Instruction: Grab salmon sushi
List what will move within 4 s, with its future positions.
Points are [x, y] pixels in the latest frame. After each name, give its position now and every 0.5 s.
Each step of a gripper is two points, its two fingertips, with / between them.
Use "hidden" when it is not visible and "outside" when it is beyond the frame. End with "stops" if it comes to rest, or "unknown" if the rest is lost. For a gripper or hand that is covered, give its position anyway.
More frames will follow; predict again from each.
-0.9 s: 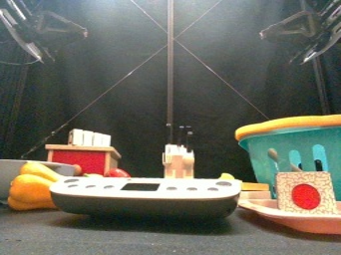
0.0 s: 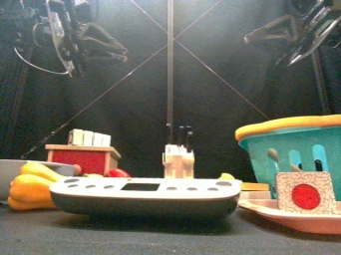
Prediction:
left gripper: [126, 60]/[127, 52] [152, 114]/[160, 94] [173, 158]/[187, 142] [168, 145]/[183, 139] [167, 164]/[185, 159] [167, 183]/[194, 178] [166, 195]/[193, 193] [170, 195]/[190, 194] [173, 183]/[186, 182]
right gripper: [246, 41]/[245, 37] [241, 51]/[240, 47] [241, 52]/[240, 48] stops

